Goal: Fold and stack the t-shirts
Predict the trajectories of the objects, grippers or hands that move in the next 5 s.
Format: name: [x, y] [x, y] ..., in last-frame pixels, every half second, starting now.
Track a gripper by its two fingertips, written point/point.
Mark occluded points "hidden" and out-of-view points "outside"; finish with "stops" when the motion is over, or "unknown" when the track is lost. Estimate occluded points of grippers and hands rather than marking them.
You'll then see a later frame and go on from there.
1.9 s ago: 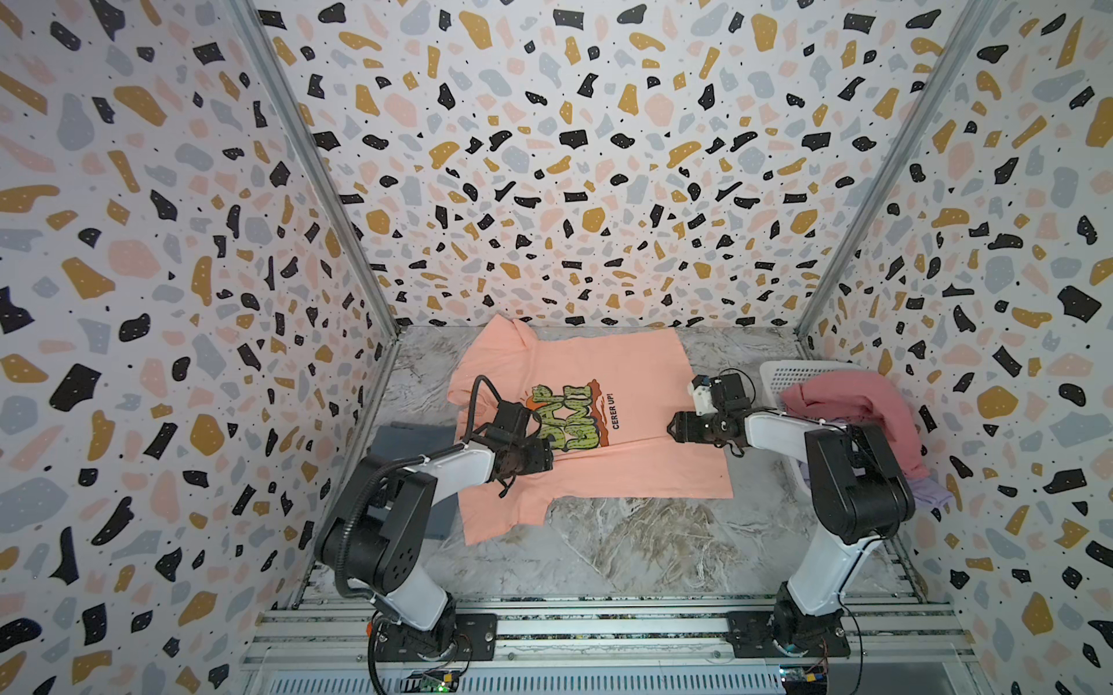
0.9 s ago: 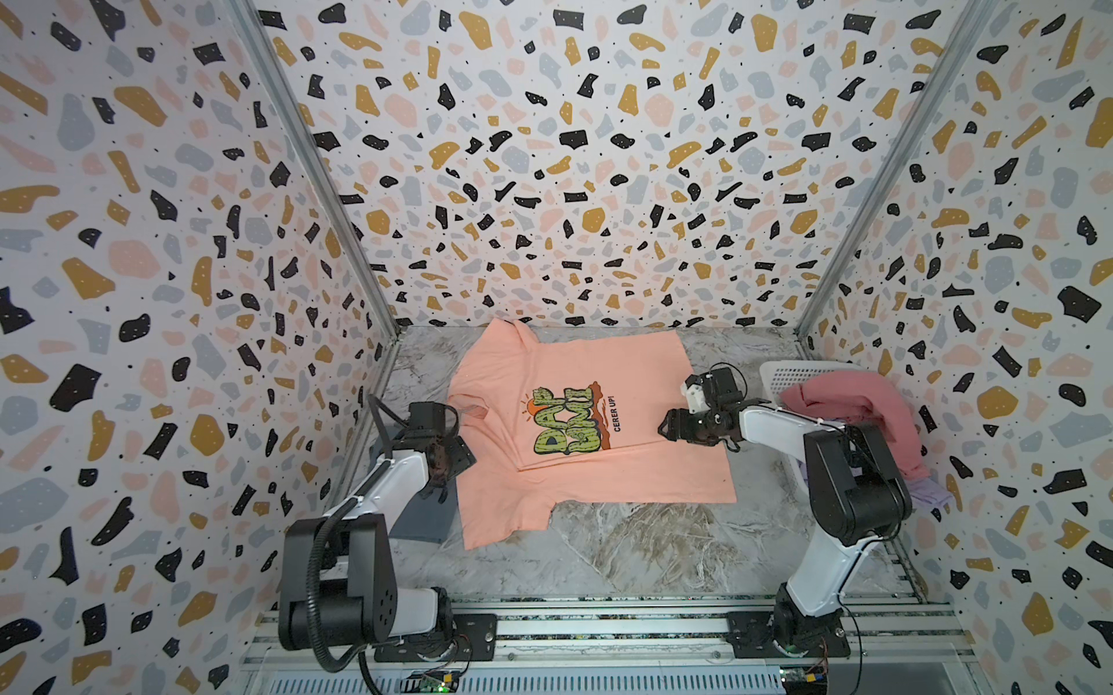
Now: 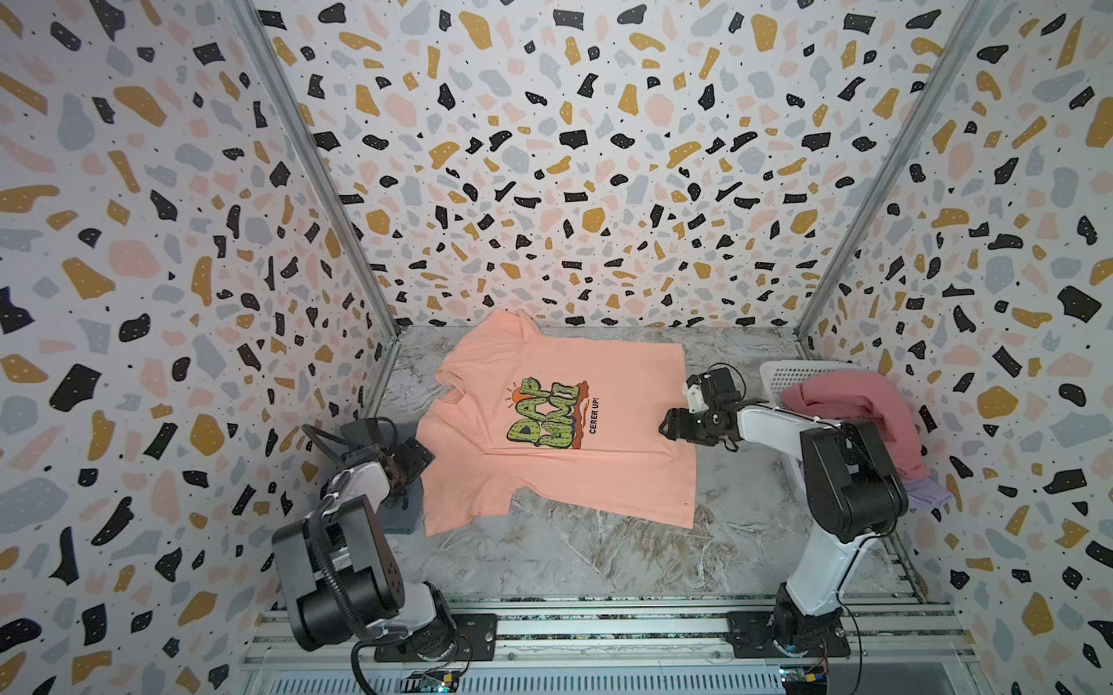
peach printed t-shirt: [560, 426] [560, 426] [571, 426] [586, 431] [591, 434] [591, 434] [590, 440] [588, 445] [588, 445] [587, 448] [583, 463]
robot's left gripper: [397, 481]/[423, 450] [459, 468]/[492, 445] [489, 498]/[525, 481] [516, 511]/[551, 495] [521, 400]/[555, 386] [486, 424]/[520, 405] [468, 461]/[501, 438] [470, 456]/[502, 431] [489, 360]/[519, 342] [494, 372]/[521, 354] [479, 408]/[508, 389]
robot's right gripper: [658, 427]/[681, 432] [636, 435]/[658, 439] [652, 418]/[674, 422] [671, 418]/[694, 421] [659, 388]/[681, 393] [657, 396]/[678, 401] [659, 403]/[680, 407] [661, 405]/[682, 409] [665, 357]/[684, 364] [666, 362]/[684, 370] [676, 393]/[697, 402]

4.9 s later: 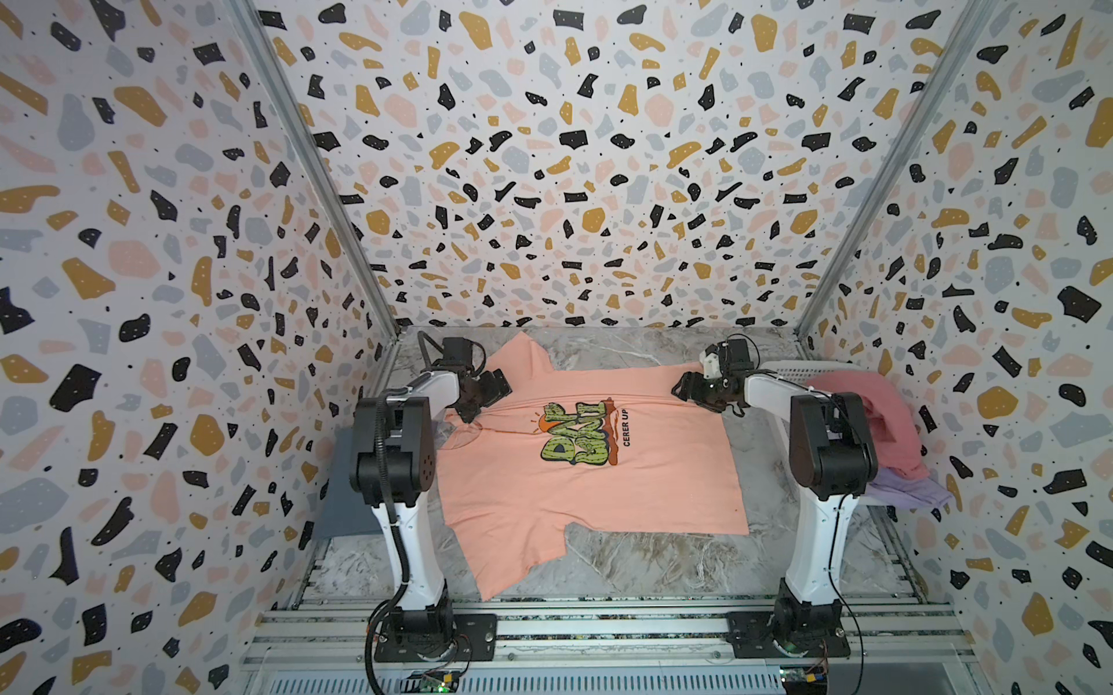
robot's left gripper: [479, 406]/[506, 387] [468, 337]/[497, 324] [483, 355]/[510, 344] [505, 353]/[517, 348] [509, 351]/[509, 351] [500, 326]/[500, 326] [481, 316]/[481, 316] [436, 383]/[456, 373] [460, 385]/[483, 375] [476, 408]/[497, 397] [477, 380]/[495, 369]
robot's right gripper: [675, 389]/[695, 398] [681, 348]/[708, 357] [689, 359]/[718, 369] [691, 357]/[706, 362] [691, 359]/[691, 360] [700, 326]/[700, 326] [711, 325]/[711, 325] [732, 375]/[754, 381] [693, 374]/[722, 384] [665, 399]/[691, 407] [668, 367]/[691, 376]

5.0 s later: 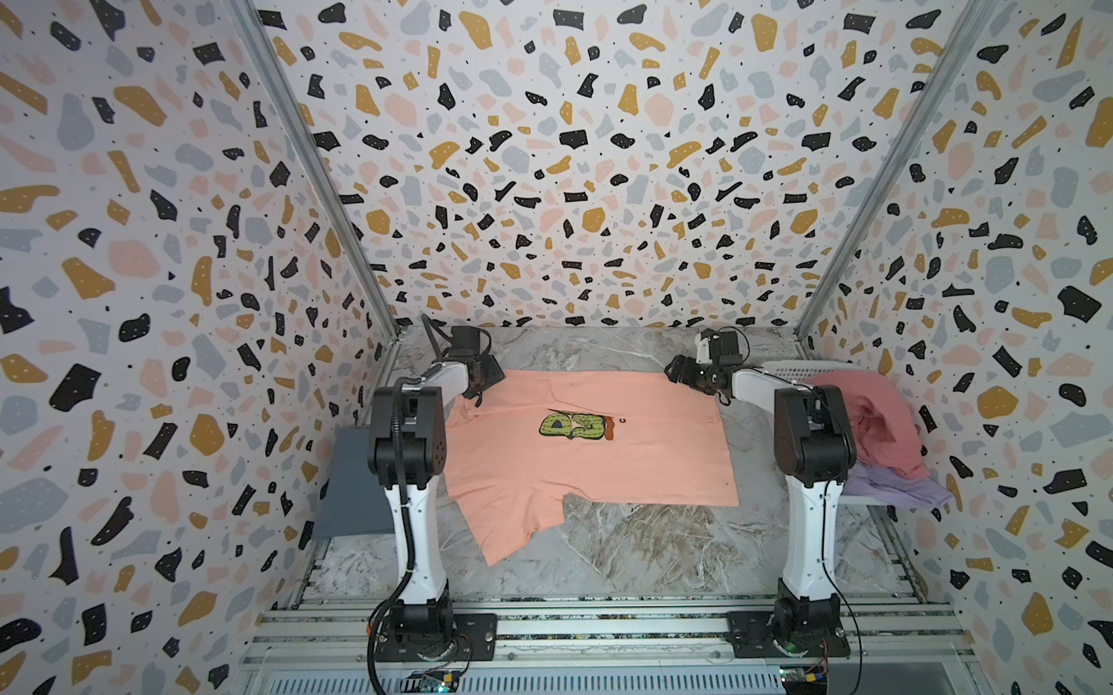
peach printed t-shirt: [581, 450] [581, 450] [581, 450] [581, 450] [581, 450] [581, 450] [581, 450] [581, 448] [581, 444] [583, 435] [584, 420]
robot's left gripper: [477, 380]/[495, 369] [475, 373]/[490, 366] [476, 374]/[488, 369] [470, 381]/[484, 374] [455, 462]/[474, 449] [478, 542]/[500, 526] [487, 558]/[503, 546] [500, 530]/[502, 528] [498, 515]/[498, 515] [484, 491]/[484, 491] [484, 382]/[488, 380]
robot's right gripper: [668, 367]/[691, 376] [673, 367]/[697, 376] [675, 369]/[699, 378] [679, 378]/[703, 388] [690, 420]/[719, 430] [710, 436]/[741, 450] [718, 480]/[751, 497] [719, 489]/[736, 499] [723, 497]/[728, 500] [733, 471]/[734, 472] [721, 400]/[726, 403]

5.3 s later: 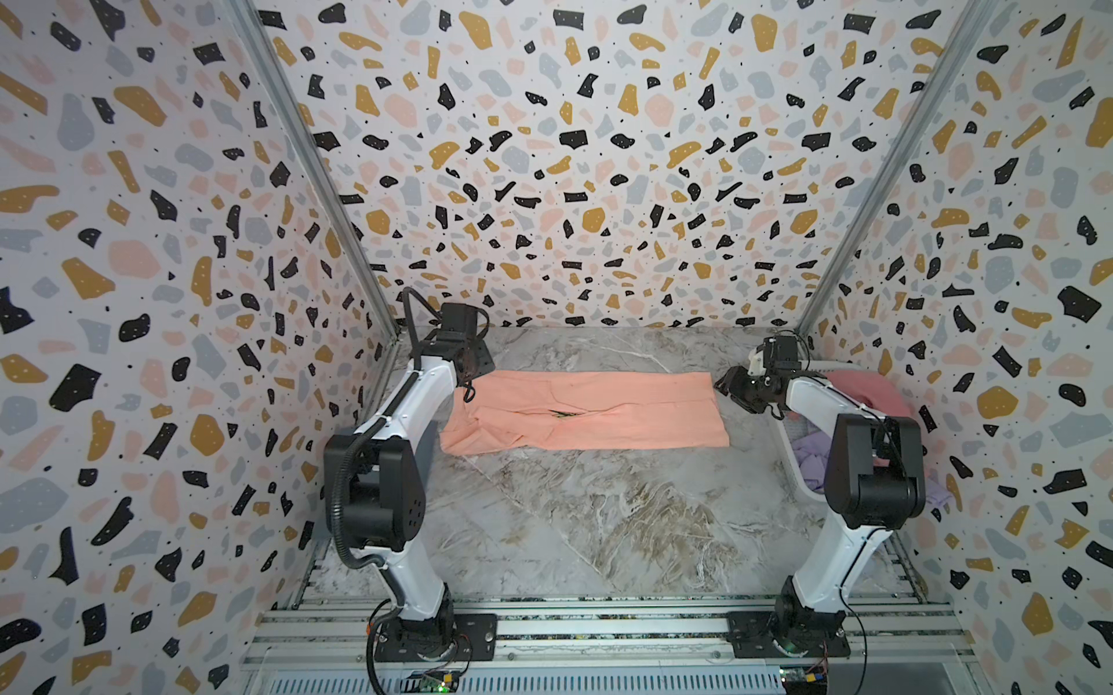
peach printed t-shirt: [584, 410] [584, 410] [584, 410] [584, 410] [584, 410] [584, 409] [583, 407] [583, 408] [589, 409] [606, 412] [621, 415]
robot's left gripper: [463, 366]/[484, 357] [473, 412]/[493, 404] [476, 408]/[494, 400] [474, 411]/[491, 404] [475, 405]/[479, 403] [482, 372]/[482, 372] [468, 359]/[492, 355] [472, 409]/[495, 399] [460, 419]/[481, 406] [480, 384]/[499, 374] [508, 366]/[529, 357]
robot's right gripper: [715, 382]/[730, 393] [700, 397]/[716, 406] [690, 401]/[705, 411] [690, 399]/[705, 408] [691, 400]/[706, 409] [692, 402]/[707, 411] [697, 403]/[712, 413] [673, 403]/[687, 411] [702, 421]/[716, 431] [699, 446]/[714, 457] [688, 455]/[709, 462]

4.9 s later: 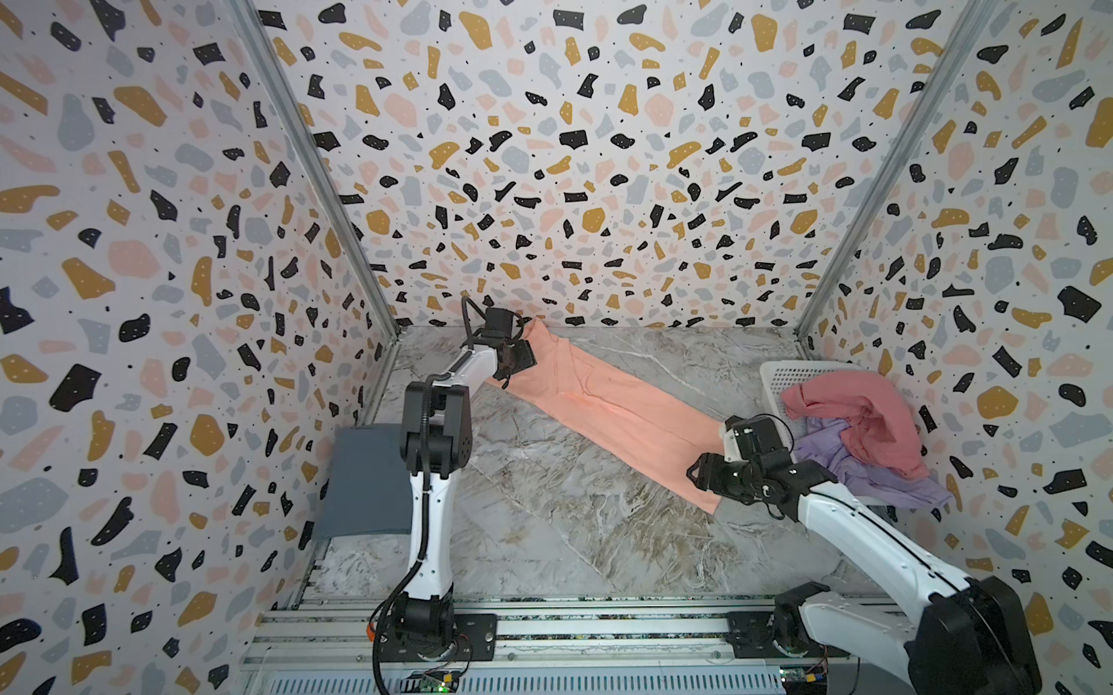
peach printed t-shirt: [619, 414] [628, 419] [621, 429] [605, 454] [597, 459] [609, 463] [612, 464] [612, 464] [612, 464] [611, 463] [607, 454]
robot's left gripper: [510, 364]/[530, 355] [533, 376]/[556, 366] [541, 368]/[563, 358] [567, 366]/[589, 361] [581, 363]/[602, 359] [577, 365]/[599, 360] [560, 384]/[585, 380] [545, 539]/[572, 538] [567, 586]/[592, 584] [579, 586]/[582, 585] [588, 551]/[588, 551]
robot's right gripper: [686, 470]/[707, 478] [673, 443]/[694, 447] [649, 472]/[669, 470] [580, 539]/[597, 530] [567, 540]/[584, 532] [586, 549]/[604, 538] [613, 502]/[636, 497] [663, 521]/[689, 523] [670, 562]/[694, 567] [664, 569]/[666, 569] [643, 529]/[644, 529]

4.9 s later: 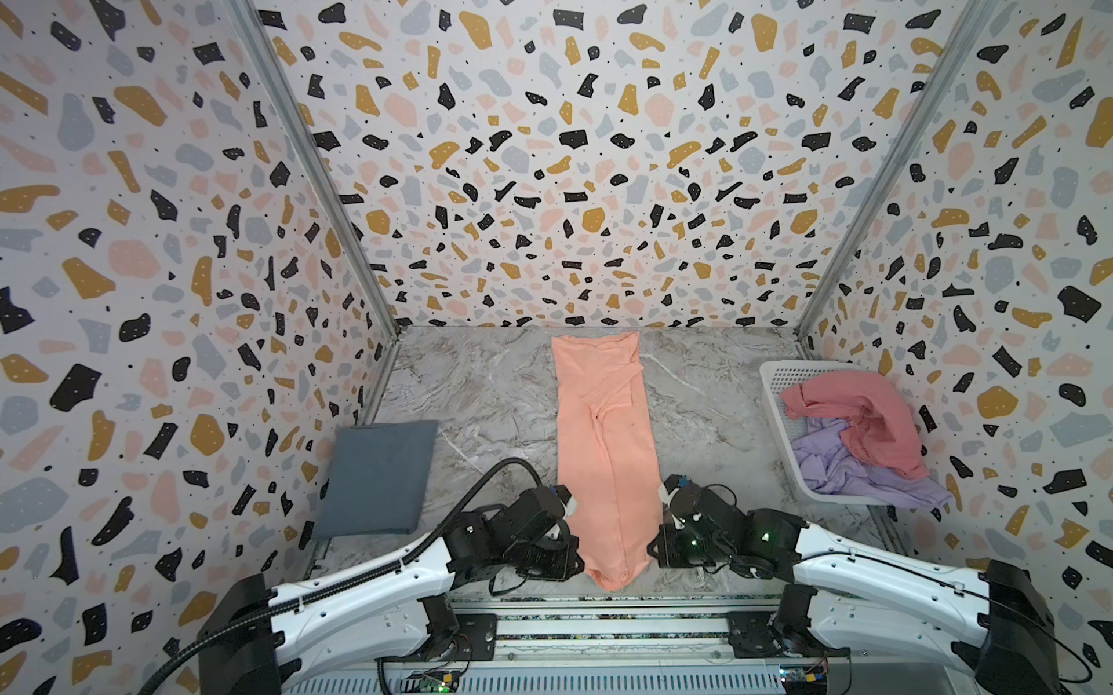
peach printed t-shirt: [607, 459] [608, 423] [607, 410] stops
robot's left gripper: [584, 564]/[584, 564] [577, 445]/[577, 445] [552, 393]/[572, 387] [540, 459]/[561, 452] [561, 480]/[573, 473] [559, 488]/[559, 488] [564, 460]/[565, 460] [580, 378]/[581, 377] [544, 360]/[561, 345] [544, 414]/[567, 403] [565, 443]/[579, 436]
robot's right gripper: [646, 547]/[647, 547] [647, 438]/[647, 438] [637, 390]/[657, 396] [657, 456]/[677, 465] [648, 465]/[662, 475] [644, 483]/[644, 484] [648, 473]/[649, 474] [646, 382]/[648, 383] [652, 354]/[669, 365] [613, 397]/[635, 399] [610, 429]/[632, 427]

